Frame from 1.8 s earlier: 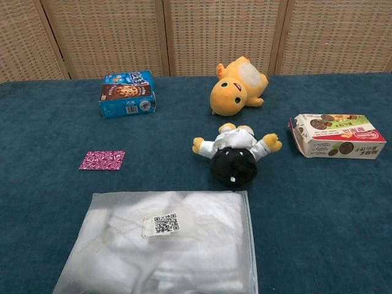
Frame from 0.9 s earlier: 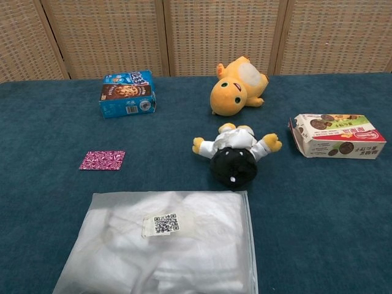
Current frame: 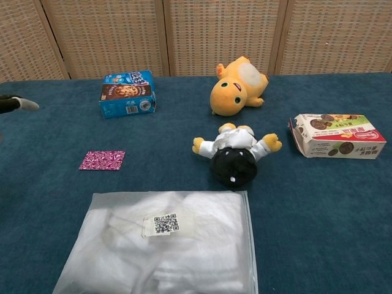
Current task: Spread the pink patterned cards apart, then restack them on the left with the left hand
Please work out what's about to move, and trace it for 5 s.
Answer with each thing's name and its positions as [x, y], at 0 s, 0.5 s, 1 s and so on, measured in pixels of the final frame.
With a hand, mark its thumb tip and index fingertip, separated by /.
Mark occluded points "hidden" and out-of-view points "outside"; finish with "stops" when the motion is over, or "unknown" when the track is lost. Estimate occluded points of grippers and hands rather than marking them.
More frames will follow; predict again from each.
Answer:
pink patterned card: [102, 160] [102, 160] [102, 160] [102, 160] [102, 160] [102, 160] [100, 160] [82, 161] [43, 164] [36, 163] hidden
pink patterned card: [102, 160] [102, 160] [102, 160] [102, 160] [102, 160] [102, 160] [102, 160] [96, 160] stops
left robot hand: [1, 134]/[38, 108] [20, 129]/[58, 117] [40, 136]/[74, 129] [55, 142]/[82, 143] [73, 151]/[98, 146] [85, 164]/[111, 154] [73, 171]/[98, 159] [53, 174]/[80, 160] [18, 175]/[48, 162] [21, 151]/[53, 142] [59, 161]/[85, 153]

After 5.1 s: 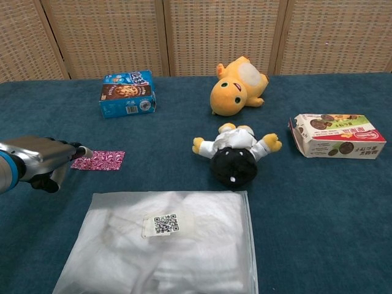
pink patterned card: [94, 160] [94, 160] [96, 160] [86, 167] [80, 175] [77, 183] stops
left robot hand: [66, 163]/[91, 156] [67, 163]/[89, 157] [72, 167]/[96, 159] [51, 182]/[80, 169] [40, 191]/[72, 178] [25, 195]/[63, 182] [32, 176]/[65, 147] [58, 166]/[83, 108] [79, 161]/[96, 119] [91, 158]/[104, 125] [94, 165]/[106, 134]

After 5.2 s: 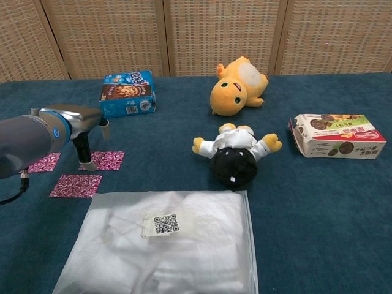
pink patterned card: [102, 160] [102, 160] [102, 160] [102, 160] [102, 160] [102, 160] [102, 160] [102, 160] [101, 160] [100, 161] [96, 153]
left robot hand: [96, 168]/[107, 138] [93, 170]/[105, 142] [97, 170]/[108, 143] [98, 171]/[108, 146] [97, 170]/[106, 148] [96, 172]/[105, 150] [96, 173]/[105, 151] [96, 173]/[105, 151] [95, 171]/[105, 151] [94, 171]/[104, 151] [89, 163]/[99, 144]

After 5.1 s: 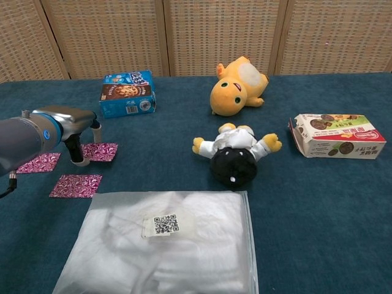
pink patterned card: [95, 152] [64, 146] [29, 148] [27, 156] [28, 157] [33, 158] [31, 158] [33, 164] stops
left robot hand: [88, 162]/[98, 143] [56, 156]/[66, 137] [20, 159]/[32, 139] [19, 167]/[30, 147] [20, 168]/[31, 148] [25, 169]/[35, 148] [22, 169]/[33, 147] [26, 169]/[39, 143] [37, 168]/[51, 141] [44, 183]/[62, 153] [58, 196]/[75, 164]

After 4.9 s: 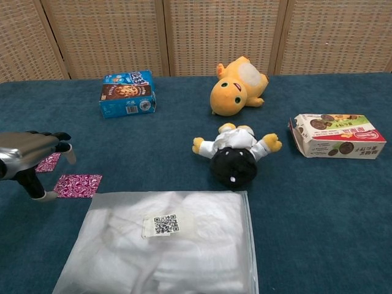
left robot hand: [56, 195]/[73, 163] [66, 198]/[81, 166] [69, 199]/[85, 170] [71, 199]/[85, 174] [70, 198]/[84, 174] [70, 200]/[84, 176] [69, 200]/[84, 176] [69, 200]/[84, 176] [69, 199]/[84, 176] [68, 198]/[84, 176] [67, 196]/[83, 175]

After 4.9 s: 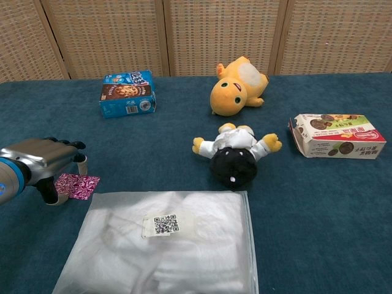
pink patterned card: [74, 186] [74, 186] [75, 184] [68, 174] [51, 159] [30, 151] [29, 154] [25, 156] [29, 160] stops
left robot hand: [67, 197]/[83, 175] [67, 196]/[83, 175] [67, 195]/[83, 173] [60, 183]/[75, 164] [42, 167]/[56, 150] [23, 159]/[36, 142] [23, 162]/[33, 145] [20, 164]/[30, 147] [26, 167]/[34, 151] stops

